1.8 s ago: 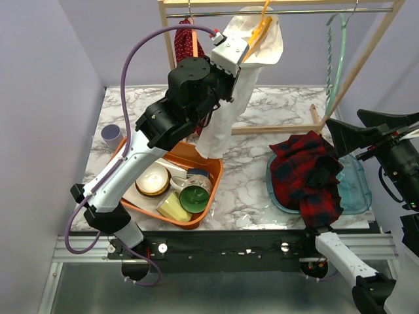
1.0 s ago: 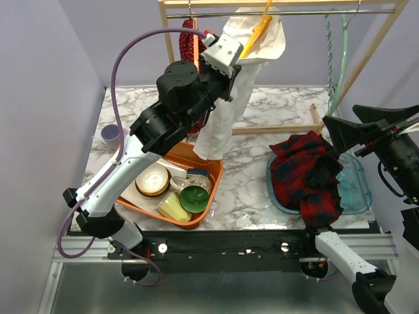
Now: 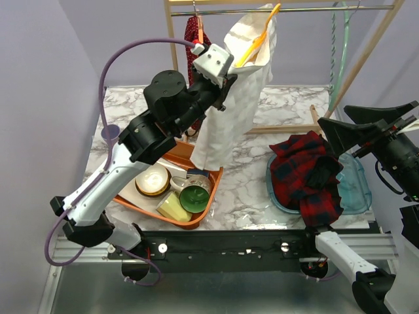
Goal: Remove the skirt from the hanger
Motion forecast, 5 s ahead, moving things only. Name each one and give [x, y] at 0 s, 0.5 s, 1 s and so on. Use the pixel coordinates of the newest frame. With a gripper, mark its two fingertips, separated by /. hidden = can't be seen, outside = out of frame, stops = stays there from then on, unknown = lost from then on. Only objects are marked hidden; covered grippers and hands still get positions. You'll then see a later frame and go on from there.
white skirt: [233, 92] [235, 104] [248, 127] [249, 130] [247, 125] [249, 128] [253, 132] [258, 127] [259, 133] [248, 146] [251, 148]
yellow hanger: [254, 43] [259, 62] [274, 87] [278, 93] [279, 91] [283, 92] [299, 90] [309, 86] [319, 69] [329, 69] [341, 102]
robot's left gripper: [235, 73]/[236, 74] [231, 89]/[232, 90] [240, 111]/[241, 111] [244, 115]/[245, 115] [243, 116]/[244, 117] [249, 117]/[249, 118] [225, 107]/[237, 132] [233, 128]/[237, 134] [215, 131]/[215, 131] [215, 129]/[215, 129] [229, 124]/[229, 124]
robot's right gripper: [321, 114]/[345, 103] [310, 99]/[322, 91] [294, 81]/[301, 78] [287, 84]/[296, 81] [285, 80]/[295, 78] [288, 77]/[288, 77] [305, 72]/[305, 72] [320, 65]/[320, 65] [344, 62]/[344, 62] [362, 59]/[362, 59] [385, 58]/[385, 58]

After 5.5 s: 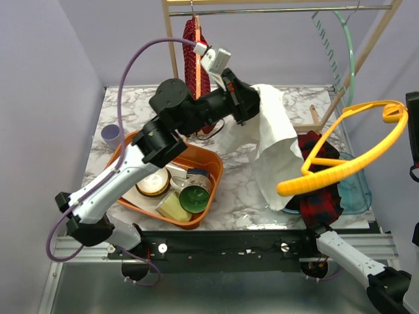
white skirt: [267, 141] [308, 166] [322, 184] [327, 194] stops
yellow hanger: [354, 144] [366, 169] [363, 174] [348, 166] [328, 159] [306, 159] [284, 164] [278, 139] [278, 138] [272, 114] [269, 69]
robot's left gripper: [276, 94]/[276, 94] [331, 113]/[331, 113] [329, 151]/[329, 151] [315, 161]/[324, 164] [318, 137]/[337, 148] [264, 118]/[287, 128] [231, 98]/[251, 114] [247, 130]/[263, 151] [255, 142]/[255, 142] [244, 134]/[245, 135] [250, 81]/[251, 82]
robot's right gripper: [415, 88]/[415, 88] outside outside [401, 118]/[401, 118] [358, 115]/[358, 115] [324, 135]/[324, 135] [299, 133]/[299, 133] [288, 119]/[288, 119] [289, 119]/[291, 118] [304, 119]/[323, 109] [336, 125]/[355, 113]

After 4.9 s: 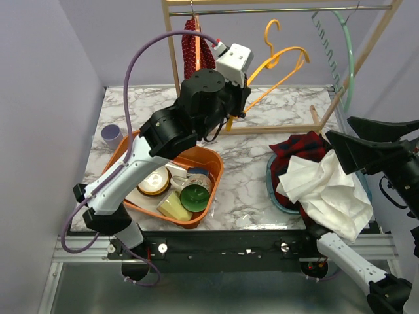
yellow hanger: [268, 73] [273, 48] [277, 38] [279, 36] [277, 41] [276, 50] [274, 51] [279, 51] [283, 51] [275, 52] [275, 51]
red polka-dot skirt: [198, 75] [198, 75] [200, 75] [200, 75] [196, 75] [200, 75] [198, 75] [199, 76] [204, 86] [199, 94] [204, 89]
robot's left gripper: [248, 88]/[249, 89] [255, 65]/[256, 65] [265, 63]/[266, 64] [264, 62]/[264, 62] [260, 66]/[269, 68] [228, 69]/[256, 77] [180, 55]/[209, 57] [191, 66]/[207, 69] [201, 66]/[204, 66] [196, 66]/[200, 66] [196, 64]/[199, 64]
robot's right gripper: [330, 125]/[349, 114] [340, 125]/[359, 113] [341, 128]/[360, 117] [338, 128]/[358, 116] [342, 130]/[361, 118] [341, 132]/[357, 120] [336, 134]/[352, 122] [335, 137]/[350, 125] [330, 136]/[346, 125] [324, 139]/[340, 128] [314, 143]/[330, 132]

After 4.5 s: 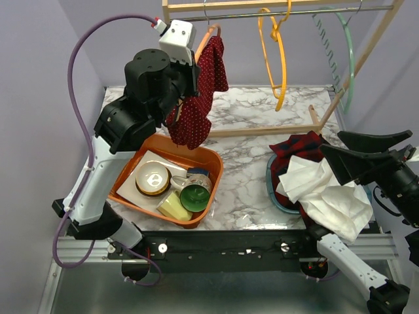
yellow hanger: [275, 52] [275, 51] [285, 50] [281, 51] stops
red polka-dot skirt: [198, 94] [204, 89] [204, 97] [208, 107] [213, 118] [217, 122] [213, 119] [232, 114] [287, 157] [342, 201] [307, 174]
peach hanger: [198, 67] [199, 65] [195, 71] [200, 79] [205, 88] [208, 90] [196, 90] [183, 86] [184, 80] [186, 73] [204, 62]
robot's left gripper: [196, 66]/[200, 67] [196, 63]/[199, 64] [189, 76]/[192, 77] [189, 96]/[192, 97] [197, 105]/[200, 105] [197, 100]/[199, 100] [187, 99]/[190, 99] [172, 93]/[175, 93] [173, 90]/[176, 91] [180, 81]/[184, 81] [202, 67]/[205, 67]
robot's right gripper: [323, 140]/[339, 129] [314, 143]/[330, 132] [300, 142]/[312, 132] [256, 131]/[264, 124] [201, 149]/[214, 136] [187, 152]/[199, 139] [228, 139]/[228, 139] [293, 137]/[293, 137] [367, 131]/[367, 131] [359, 129]/[359, 129] [366, 126]/[366, 126]

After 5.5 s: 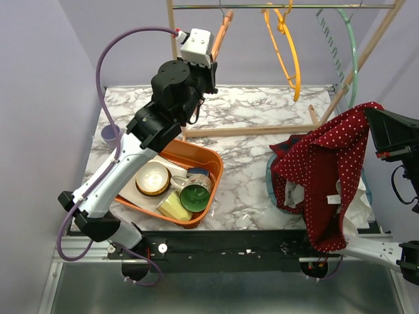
yellow hanger: [285, 48] [270, 52] [277, 51] [278, 51] [279, 51] [276, 51] [273, 51] [273, 51] [281, 51] stops
red polka-dot skirt: [322, 170] [321, 169] [332, 152] [351, 151] [348, 167] [332, 180] [326, 180] [326, 179] [316, 174] [317, 176] [317, 178]
peach hanger: [213, 56] [208, 56] [215, 58] [217, 60] [218, 61] [222, 61] [222, 61] [221, 60] [226, 61] [226, 61] [223, 60]
robot's left gripper: [211, 61]/[215, 61] [208, 61]/[212, 61] [217, 62]/[220, 63] [200, 69]/[229, 75] [186, 78]/[216, 84] [163, 83]/[193, 88] [160, 89]/[189, 95] [148, 95]/[177, 103] [135, 97]/[165, 103] [129, 99]/[159, 105] [127, 102]/[156, 108]
robot's right gripper: [369, 104]/[369, 104] [369, 103]/[369, 103] [391, 77]/[391, 77] outside [368, 105]/[368, 105] [333, 129]/[333, 129] [324, 143]/[324, 143] [317, 180]/[317, 180] [304, 175]/[304, 175] [319, 152]/[328, 170] [318, 138]/[334, 156]

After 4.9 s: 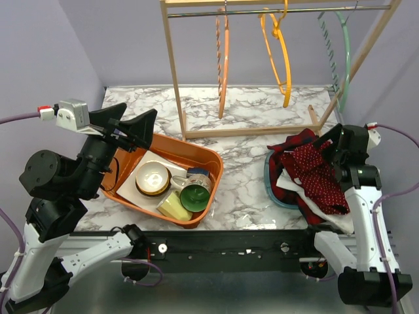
white skirt: [325, 194] [327, 193] [327, 192] [327, 191] [326, 191] [324, 191] [323, 190] [323, 190] [323, 190] [322, 188] [318, 184]
robot's left gripper: [127, 102]/[156, 108] [129, 108]/[158, 113] [130, 114]/[157, 118] [128, 115]/[156, 119] [128, 118]/[156, 122] [125, 119]/[153, 125] [125, 121]/[153, 127] [123, 121]/[150, 127] [131, 116]/[158, 121] [134, 115]/[162, 120] [138, 115]/[166, 120]
robot's right gripper: [319, 140]/[334, 159] [308, 139]/[324, 153] [316, 151]/[317, 151] [315, 165]/[316, 167] [320, 138]/[337, 156] [361, 168]/[369, 195] [357, 196]/[361, 221] [360, 202]/[362, 227] [366, 194]/[367, 196] [347, 173]/[347, 173] [334, 195]/[334, 195]

